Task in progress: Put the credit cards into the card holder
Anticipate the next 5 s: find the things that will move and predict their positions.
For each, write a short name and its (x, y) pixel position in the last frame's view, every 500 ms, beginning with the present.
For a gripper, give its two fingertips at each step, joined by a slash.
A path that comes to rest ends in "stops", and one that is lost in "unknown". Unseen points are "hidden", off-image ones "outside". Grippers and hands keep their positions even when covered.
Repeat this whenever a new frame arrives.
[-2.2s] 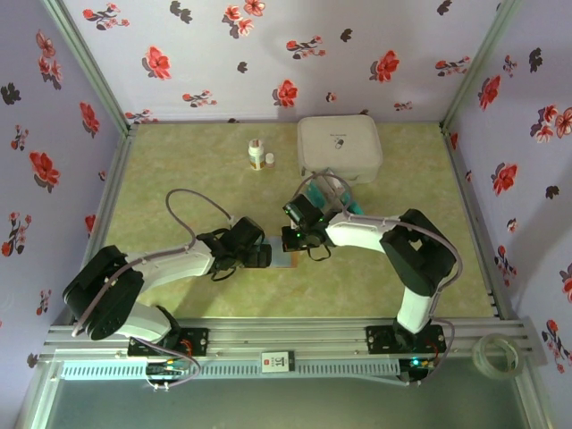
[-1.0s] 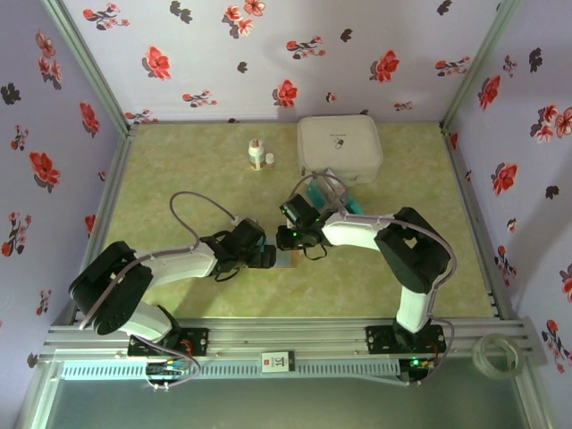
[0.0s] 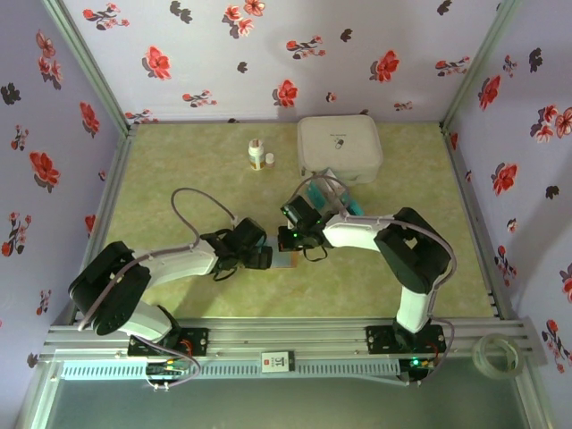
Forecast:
robot's left gripper: (234, 252)/(265, 255) (237, 248)/(268, 253) (239, 248)/(269, 253) (238, 251)/(268, 257) (237, 251)/(268, 257) (237, 252)/(267, 257) (231, 247)/(262, 251) (206, 247)/(239, 245) (203, 248)/(235, 245) (206, 247)/(238, 245) (211, 246)/(243, 244)
robot's right gripper: (282, 243)/(282, 243) (280, 242)/(280, 242) (279, 242)/(279, 242) (275, 242)/(282, 242) (277, 241)/(288, 242) (275, 242)/(283, 243) (265, 239)/(276, 240) (240, 234)/(253, 234) (236, 235)/(249, 236) (261, 213)/(274, 213) (312, 220)/(323, 216)

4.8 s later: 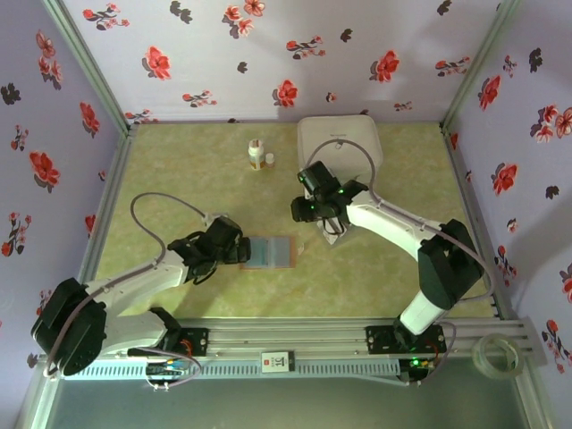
white floral credit card: (328, 230) (327, 230) (327, 230) (326, 230) (324, 228) (321, 225) (311, 213) (286, 229) (276, 235) (273, 237) (272, 240)
robot's left gripper: (211, 247)/(242, 245) (211, 246)/(243, 245) (212, 246)/(243, 244) (212, 246)/(244, 244) (212, 246)/(244, 244) (212, 246)/(244, 244) (212, 244)/(244, 243) (213, 246)/(245, 246) (216, 249)/(247, 250) (217, 252)/(249, 253) (217, 254)/(248, 255)
robot's right gripper: (297, 212)/(310, 210) (321, 222)/(330, 218) (323, 226)/(331, 222) (324, 227)/(328, 225) (324, 227)/(324, 227) (322, 226)/(322, 226) (315, 210)/(315, 210) (292, 226)/(292, 226) (283, 232)/(283, 232) (280, 235)/(280, 235) (278, 238)/(278, 238)

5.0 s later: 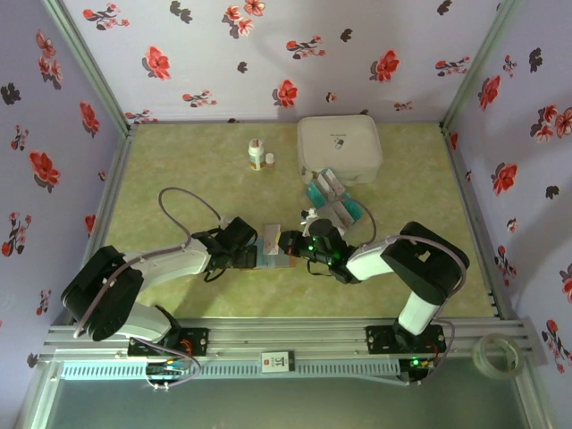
white floral credit card: (272, 240) (273, 243) (272, 245) (271, 247) (271, 249) (269, 252) (266, 253) stops
robot's left gripper: (217, 254)/(248, 255) (217, 254)/(248, 255) (217, 254)/(249, 255) (217, 254)/(248, 255) (217, 253)/(248, 254) (217, 253)/(248, 254) (217, 253)/(248, 254) (209, 250)/(240, 249) (200, 255)/(232, 252) stops
robot's right gripper: (278, 238)/(278, 238) (280, 241)/(280, 241) (277, 242)/(277, 242) (278, 245)/(278, 245) (278, 247)/(278, 247) (277, 251)/(277, 251) (272, 250)/(272, 250) (263, 245)/(272, 248) (264, 239)/(278, 240) (279, 242)/(279, 242) (273, 245)/(274, 245)

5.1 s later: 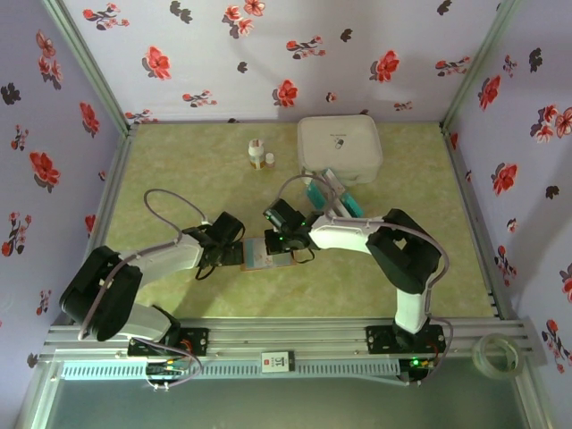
robot's left gripper: (202, 256)/(234, 253) (203, 255)/(234, 253) (203, 255)/(234, 253) (199, 253)/(231, 250) (199, 255)/(231, 253) (200, 255)/(231, 253) (199, 255)/(231, 253) (198, 252)/(230, 248) (198, 245)/(230, 240) (204, 246)/(236, 241) (215, 250)/(247, 248)
robot's right gripper: (272, 245)/(272, 245) (265, 247)/(265, 247) (260, 248)/(261, 248) (266, 244)/(267, 244) (266, 248)/(267, 248) (262, 249)/(263, 249) (261, 250)/(262, 250) (274, 227)/(286, 226) (278, 227)/(291, 226) (275, 231)/(282, 231) (279, 240)/(285, 240)

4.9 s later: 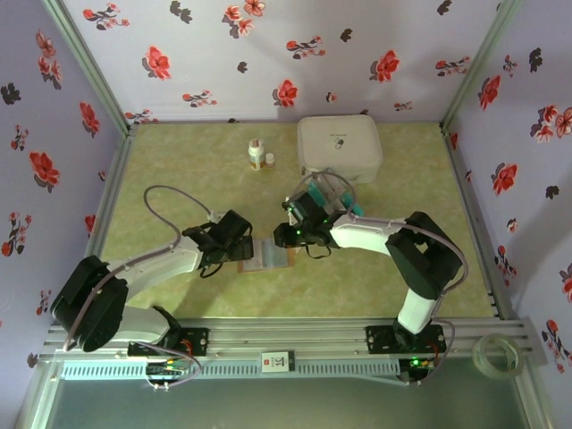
robot's right gripper: (278, 238)/(284, 238) (279, 242)/(288, 242) (280, 244)/(291, 243) (281, 246)/(291, 246) (280, 246)/(290, 246) (279, 245)/(289, 245) (278, 247)/(287, 247) (276, 247)/(285, 247) (269, 249)/(277, 249) (267, 247)/(276, 247) (277, 246)/(287, 246)

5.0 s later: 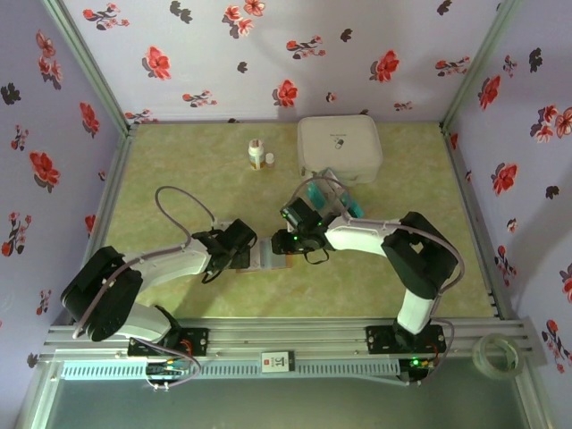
robot's left gripper: (208, 255)/(240, 255) (208, 255)/(240, 255) (208, 255)/(240, 255) (202, 254)/(234, 251) (191, 252)/(224, 247) (193, 255)/(226, 250) (201, 253)/(233, 251) (203, 256)/(235, 255) (204, 256)/(236, 255) (203, 255)/(235, 253) (190, 248)/(223, 242)
robot's right gripper: (277, 247)/(288, 246) (273, 249)/(283, 248) (262, 247)/(271, 248) (253, 245)/(261, 246) (241, 249)/(249, 250) (260, 235)/(270, 236) (278, 244)/(288, 244) (278, 248)/(288, 247) (275, 248)/(285, 248) (261, 252)/(271, 251) (243, 252)/(253, 251)

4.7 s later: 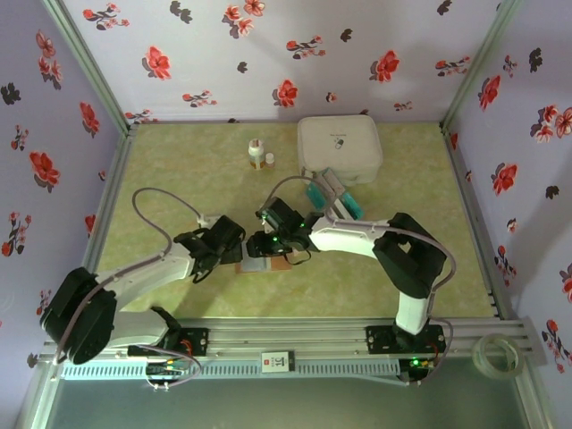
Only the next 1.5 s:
robot's right gripper: (252, 251)/(262, 250) (241, 252)/(251, 251) (263, 216)/(275, 215) (328, 217)/(339, 213)

